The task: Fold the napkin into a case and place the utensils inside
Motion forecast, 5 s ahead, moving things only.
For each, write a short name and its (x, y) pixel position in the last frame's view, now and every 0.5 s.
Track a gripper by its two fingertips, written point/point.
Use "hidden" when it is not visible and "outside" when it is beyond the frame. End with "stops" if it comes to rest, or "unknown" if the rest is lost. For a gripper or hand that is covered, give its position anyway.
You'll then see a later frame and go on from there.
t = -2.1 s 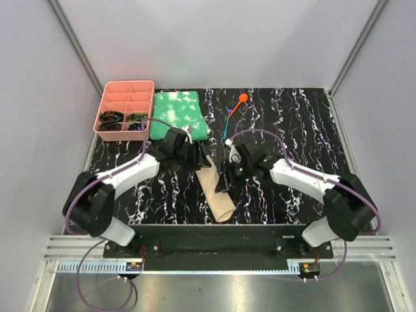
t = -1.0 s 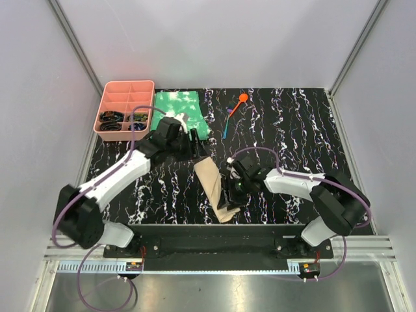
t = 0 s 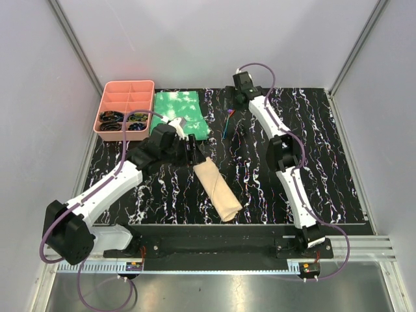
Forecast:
iridescent blue-purple fork: (228, 123) (228, 123) (229, 127) (235, 135) (240, 143) (240, 151) (227, 166) (221, 179) (224, 186) (237, 187) (244, 188)
left gripper: (197, 165)/(206, 161) (198, 165)/(208, 161) (200, 166)/(209, 162) (216, 170)/(226, 166) (230, 173)/(239, 171) (226, 178)/(230, 176) (211, 193)/(215, 191) (200, 207)/(205, 205) (192, 196)/(199, 193) (189, 164)/(197, 159) (198, 167)/(204, 164)
right gripper: (226, 111)/(235, 112) (227, 126)/(234, 126) (228, 128)/(233, 128) (232, 141)/(236, 143) (236, 152)/(239, 156) (236, 155)/(239, 158) (239, 158)/(242, 162) (237, 167)/(240, 171) (242, 178)/(245, 182) (255, 191)/(256, 195) (260, 194)/(261, 198)

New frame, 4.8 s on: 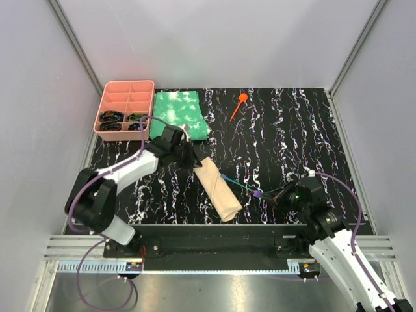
beige folded napkin: (217, 189) (217, 189) (216, 190) (215, 191) (214, 192) (211, 189) (210, 187) (209, 186) (205, 185) stops
iridescent blue-purple fork: (244, 187) (243, 189) (241, 190) (236, 189) (231, 188) (223, 185) (218, 183) (215, 183) (211, 182) stops
left gripper: (196, 168)/(202, 165) (200, 165)/(206, 162) (201, 164)/(208, 161) (201, 165)/(208, 163) (201, 167)/(207, 165) (198, 169)/(204, 166) (189, 165)/(195, 162) (189, 166)/(195, 162) (188, 166)/(194, 162) (186, 165)/(192, 161) (185, 164)/(192, 161)
right gripper: (261, 193)/(261, 197) (260, 195)/(260, 199) (256, 195)/(257, 199) (251, 194)/(251, 199) (245, 194)/(246, 198) (238, 192)/(238, 196) (234, 191)/(234, 196) (230, 190)/(230, 195) (225, 191)/(225, 195) (220, 194)/(223, 198) (222, 187)/(225, 192)

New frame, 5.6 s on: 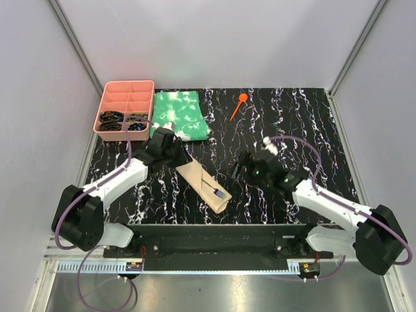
orange spoon: (239, 107) (239, 107) (239, 107) (239, 108) (245, 124) (254, 166) (255, 172) (255, 171) (250, 172) (240, 162) (226, 166)
left gripper: (184, 164)/(192, 161) (197, 161)/(206, 156) (207, 162)/(216, 157) (207, 162)/(217, 157) (209, 164)/(220, 159) (219, 168)/(232, 164) (229, 174)/(241, 171) (226, 179)/(237, 175) (223, 181)/(233, 177) (223, 183)/(233, 180) (220, 184)/(225, 182)
right gripper: (228, 172)/(234, 179) (229, 136)/(238, 138) (227, 119)/(236, 120) (234, 118)/(239, 118) (243, 131)/(247, 131) (254, 171)/(257, 174) (249, 167)/(254, 171) (248, 161)/(258, 166) (247, 168)/(253, 171) (241, 164)/(245, 168) (229, 167)/(238, 172)

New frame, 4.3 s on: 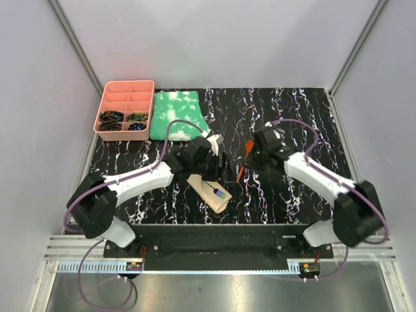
orange spoon: (244, 160) (231, 165) (221, 177) (217, 189) (215, 194) (212, 197) (217, 194) (225, 190) (224, 189) (219, 188) (209, 185)
left gripper: (225, 182)/(235, 179) (221, 184)/(228, 181) (214, 196)/(219, 194) (208, 209)/(213, 207) (206, 212)/(211, 211) (201, 214)/(207, 213) (188, 194)/(195, 191) (176, 168)/(183, 165) (174, 164)/(181, 161) (177, 167)/(183, 164) (178, 169)/(184, 166)
right gripper: (245, 162)/(248, 166) (233, 166)/(240, 170) (230, 169)/(238, 173) (231, 174)/(237, 176) (228, 178)/(233, 180) (228, 182)/(232, 184) (235, 190)/(238, 193) (244, 194)/(246, 198) (244, 193)/(246, 197) (239, 192)/(241, 196) (229, 192)/(231, 195)

